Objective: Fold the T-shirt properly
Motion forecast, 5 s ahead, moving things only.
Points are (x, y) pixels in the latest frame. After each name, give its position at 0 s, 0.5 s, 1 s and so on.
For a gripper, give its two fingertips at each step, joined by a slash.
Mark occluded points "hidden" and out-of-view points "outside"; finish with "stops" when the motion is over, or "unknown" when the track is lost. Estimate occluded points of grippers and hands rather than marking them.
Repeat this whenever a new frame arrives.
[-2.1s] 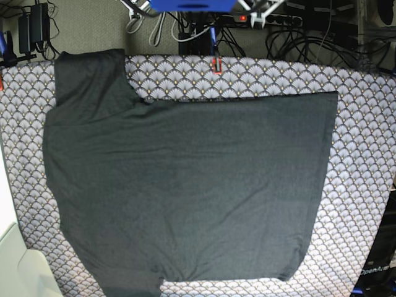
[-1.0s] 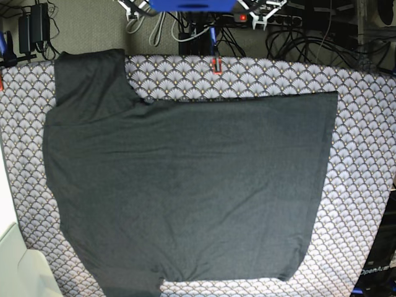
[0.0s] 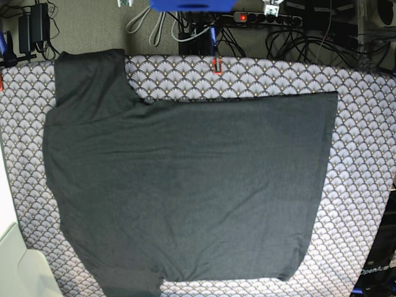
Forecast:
robot's left gripper: outside (280, 18)/(279, 18) (296, 47)/(295, 47) (323, 71)/(322, 71) (336, 94)/(335, 94) stops
robot's right gripper: outside (110, 4)/(109, 4) (78, 60)/(77, 60) (78, 84)/(77, 84) (74, 96)/(73, 95) (62, 92)/(61, 91) (60, 87)/(59, 87) (65, 84)/(64, 84) (65, 86)/(64, 85) (66, 84)/(65, 84) (69, 80)/(58, 78)

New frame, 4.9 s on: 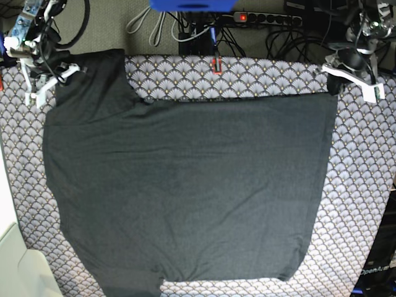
robot's left gripper: (335, 93)/(334, 93) (335, 92)/(334, 92) (349, 90)/(348, 90) (346, 89)/(338, 91) (351, 79)/(344, 82) (355, 78)/(347, 81) (357, 84)/(346, 89) (357, 87)/(347, 92) (355, 85)/(345, 90) (356, 94)/(344, 101) (341, 102)/(329, 110)
robot's right gripper: (69, 80)/(59, 79) (66, 84)/(56, 82) (65, 85)/(54, 83) (66, 86)/(55, 84) (62, 85)/(56, 84) (61, 82)/(60, 82) (78, 77)/(77, 77) (68, 91)/(67, 91) (59, 96)/(58, 96) stops

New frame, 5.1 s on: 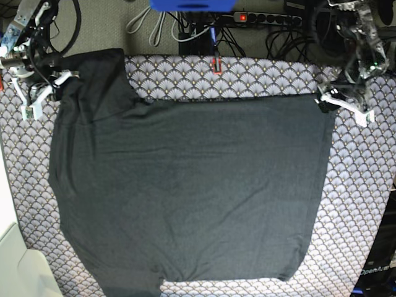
dark grey T-shirt: (180, 183) (180, 183) (180, 183) (180, 182) (181, 178) (182, 171) stops
robot's left gripper: (337, 103)/(325, 110) (335, 103)/(329, 106) (329, 100)/(327, 100) (345, 107)/(344, 107) (347, 95)/(346, 96) (358, 88)/(357, 89) (358, 86)/(357, 86) (356, 102)/(355, 103) stops
robot's right gripper: (60, 96)/(59, 96) (60, 96)/(59, 96) (60, 98)/(59, 98) (48, 105)/(47, 105) (36, 92)/(35, 92) (36, 81)/(34, 81) (32, 78)/(31, 78) (33, 99)/(32, 99) (56, 88)/(42, 88) (61, 86)/(47, 87) (63, 87)/(49, 87)

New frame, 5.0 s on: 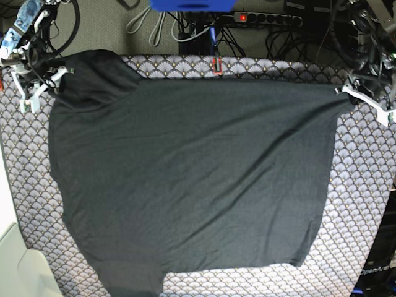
dark grey T-shirt: (182, 170) (182, 170) (182, 170) (182, 176) (183, 196) (184, 203) (186, 208) stops
robot's left gripper: (356, 101)/(355, 101) (356, 101)/(355, 101) (356, 101)/(355, 101) (359, 112)/(358, 112) (365, 143)/(364, 144) (355, 174)/(354, 174) (352, 199)/(351, 199) (341, 201)/(340, 202) (358, 181)/(331, 189) (342, 157)/(317, 166) (338, 154)/(314, 164)
robot's right gripper: (62, 87)/(49, 87) (77, 84)/(63, 85) (69, 86)/(68, 86) (56, 115)/(55, 115) (50, 153)/(49, 153) (59, 182)/(57, 182) (69, 203)/(68, 203) (70, 203)/(69, 203) (69, 193)/(56, 195) (71, 178)/(58, 179) (68, 179)/(55, 181)

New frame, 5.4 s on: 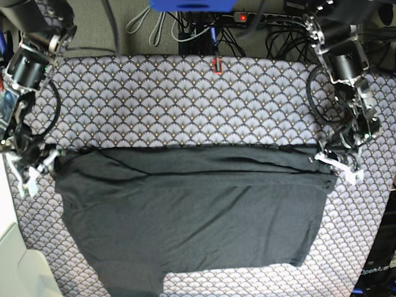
dark grey T-shirt: (186, 210) (186, 209) (186, 209) (186, 209) (186, 209) (186, 209) (187, 205) (187, 189) (185, 164) (183, 145) (183, 145)
robot's left gripper: (323, 158)/(321, 159) (323, 155)/(321, 156) (327, 150)/(325, 151) (329, 148)/(327, 149) (329, 148)/(327, 149) (329, 148)/(328, 149) (333, 144)/(331, 144) (343, 131)/(341, 132) (344, 96)/(342, 96) (349, 79)/(347, 79) (349, 77)/(347, 77)
robot's right gripper: (59, 167)/(46, 168) (67, 154)/(54, 155) (68, 154)/(55, 154) (61, 165)/(49, 165) (62, 165)/(49, 165) (67, 161)/(55, 161) (59, 157)/(58, 157) (50, 134)/(49, 134) (35, 109)/(33, 109) (34, 87)/(33, 88) (36, 87)/(34, 87)

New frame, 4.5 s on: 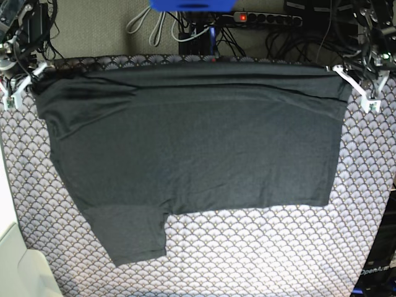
robot's left gripper: (349, 79)/(347, 79) (349, 77)/(347, 77) (347, 71)/(345, 71) (361, 69)/(339, 71) outside/(376, 111) (385, 171)/(364, 179) (371, 171)/(350, 178) (364, 168)/(343, 175) (353, 157)/(333, 165) (347, 168)/(326, 175) (339, 178)/(318, 185)
robot's right gripper: (34, 87)/(33, 88) (36, 87)/(34, 87) (37, 83)/(35, 83) (25, 78)/(13, 79) (7, 110)/outside (56, 179)/(45, 180) (77, 189)/(66, 190) (78, 184)/(67, 184) (76, 180)/(75, 180) stops

